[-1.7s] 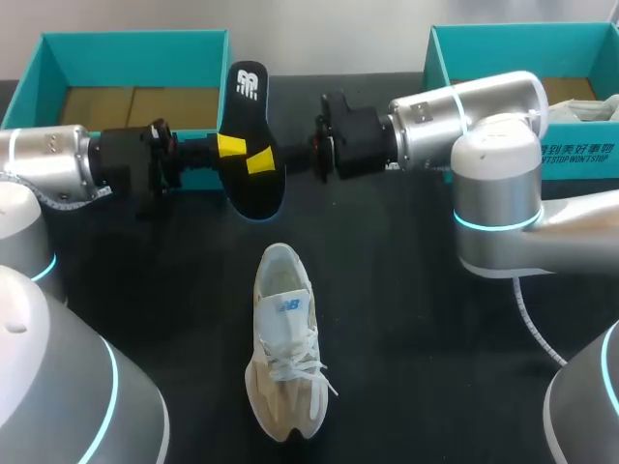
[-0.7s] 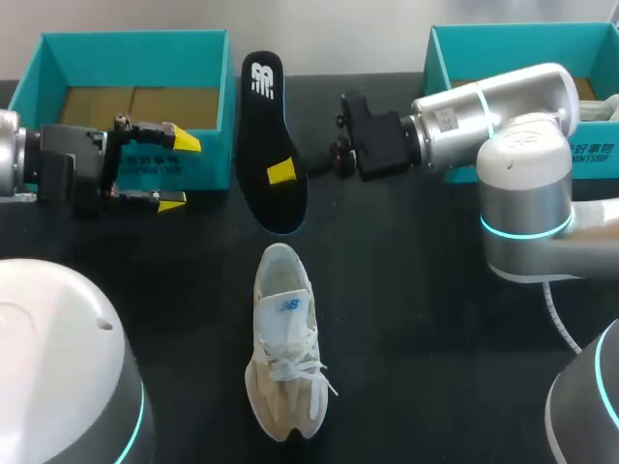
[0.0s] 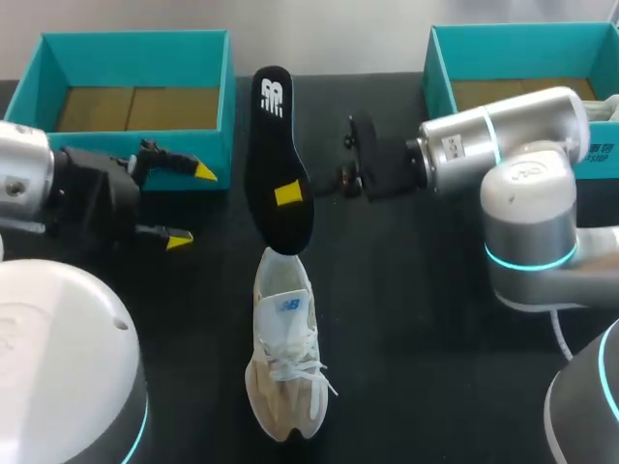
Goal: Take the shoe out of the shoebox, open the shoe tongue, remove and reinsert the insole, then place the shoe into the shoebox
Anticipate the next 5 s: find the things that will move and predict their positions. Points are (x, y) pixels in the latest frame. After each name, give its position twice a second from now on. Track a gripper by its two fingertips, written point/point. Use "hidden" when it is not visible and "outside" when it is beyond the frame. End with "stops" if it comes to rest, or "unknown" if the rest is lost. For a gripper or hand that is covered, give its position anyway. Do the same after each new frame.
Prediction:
black insole: (278, 165) (279, 166) (280, 167) (279, 174) (277, 181) (272, 180) (265, 179) (273, 185) (280, 192) (278, 197) (275, 202)
robot's left gripper: (212, 185)/(192, 239) (218, 209)/(197, 266) (214, 215)/(198, 273) (210, 227)/(202, 285) (210, 235)/(204, 291) (210, 250)/(207, 303) (228, 261)/(226, 310) (238, 264)/(235, 313) (244, 267)/(241, 315) (245, 270)/(244, 318) (248, 272)/(246, 319)
robot's right gripper: (277, 204)/(278, 205) (281, 218)/(281, 218) (280, 213)/(281, 212) (281, 227)/(281, 226) (273, 230)/(274, 230) (266, 233)/(267, 232) (265, 227)/(266, 226) (269, 231)/(269, 230) (280, 239)/(281, 239) (274, 243)/(274, 242) (272, 249)/(272, 248)

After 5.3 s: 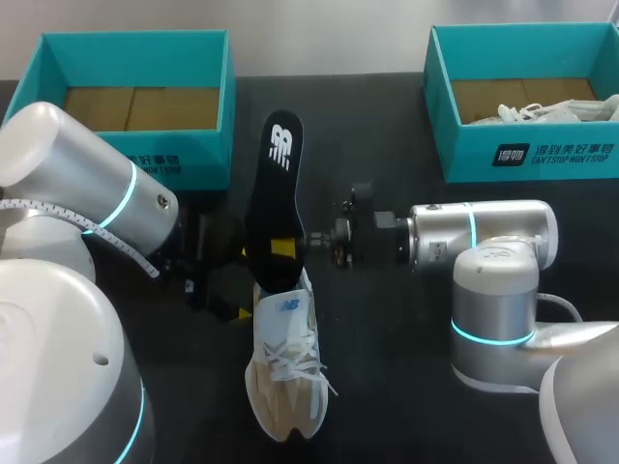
black insole: (276, 206) (279, 212) (283, 219) (285, 227) (286, 239) (284, 250) (282, 256) stops
robot's right gripper: (272, 252)/(272, 251) (274, 255)/(274, 254) (279, 261)/(280, 260) (277, 267)/(278, 266) (282, 281)/(283, 280) (281, 295)/(281, 294) (279, 305)/(279, 304) (273, 302)/(275, 298) (269, 298)/(272, 291) (266, 294)/(269, 286) (262, 281)/(264, 273)

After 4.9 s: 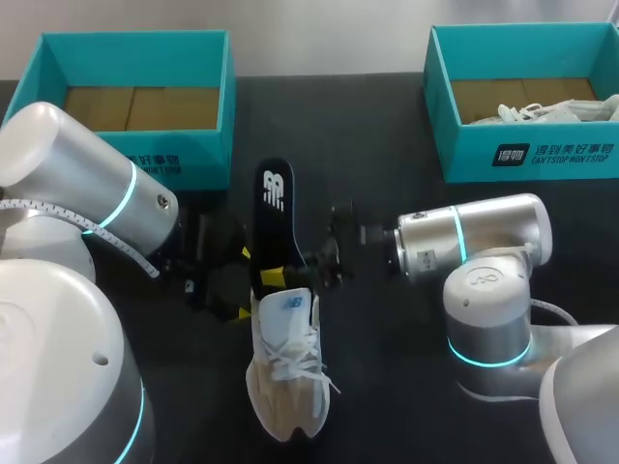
black insole: (279, 254) (278, 260) (278, 272) (279, 280) (279, 282) (280, 283) (280, 287) (281, 297) (281, 299) (281, 300) (283, 311)
robot's right gripper: (262, 284)/(265, 276) (263, 272)/(263, 271) (265, 289)/(265, 288) (269, 307)/(269, 306) (262, 301)/(265, 293) (262, 289)/(264, 280) (268, 277)/(269, 275) (268, 295)/(268, 294) (264, 302)/(266, 298) (260, 285)/(264, 272) (263, 284)/(264, 283)

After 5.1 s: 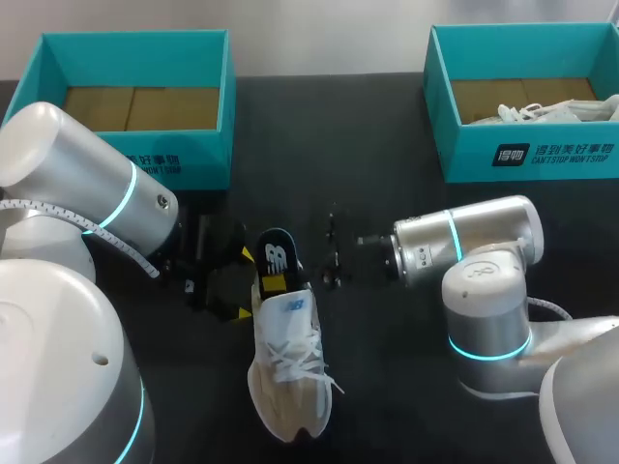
black insole: (283, 314) (283, 328) (283, 326) (283, 331) (284, 340) (284, 336) (285, 340) (285, 339) (285, 336) (286, 339) (286, 345)
robot's right gripper: (264, 290)/(265, 289) (264, 307)/(264, 307) (259, 294)/(263, 287) (263, 292)/(264, 291) (265, 309)/(265, 309) (258, 298)/(263, 291) (266, 293)/(267, 292) (260, 307)/(262, 306) (257, 290)/(265, 285) (261, 296)/(262, 296) (259, 303)/(263, 300)

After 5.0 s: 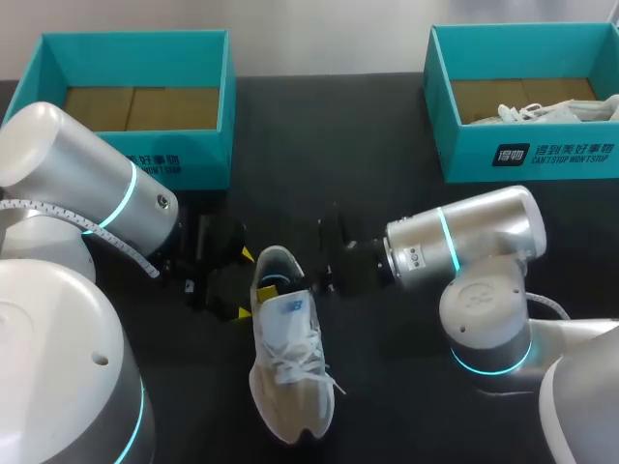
robot's left gripper: (248, 272)/(246, 319) (248, 272)/(246, 319) (248, 272)/(246, 319) (248, 272)/(246, 319) (247, 272)/(245, 320) (207, 251)/(196, 295) (159, 203)/(137, 244) (149, 190)/(123, 228) (138, 175)/(108, 213) (131, 165)/(97, 202) (131, 165)/(97, 202)
robot's right gripper: (259, 303)/(263, 300) (259, 304)/(272, 288) (263, 302)/(277, 284) (272, 297)/(290, 279) (295, 285)/(315, 264) (323, 252)/(344, 234) (329, 215)/(336, 211) (321, 212)/(321, 212) (301, 237)/(301, 237) (269, 256)/(269, 256) (268, 271)/(268, 271)

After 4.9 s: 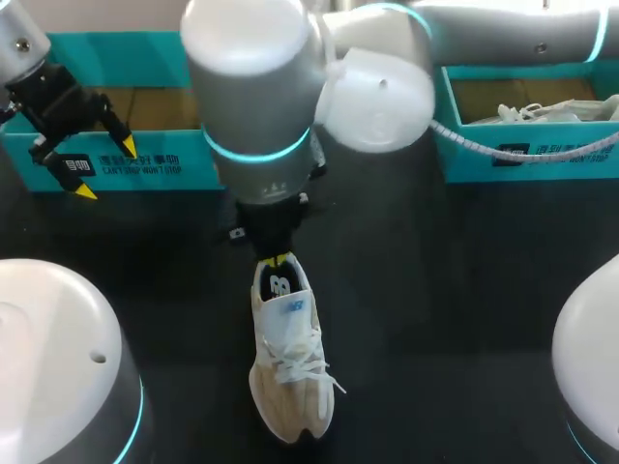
robot's right gripper: (274, 266)/(274, 266) (261, 275)/(261, 275) (270, 286)/(271, 286) (290, 289)/(290, 289) (296, 303)/(296, 303) (277, 289)/(277, 289) (278, 294)/(279, 294) (269, 299)/(269, 299) (281, 317)/(281, 317) (273, 295)/(273, 295) (273, 306)/(273, 306)

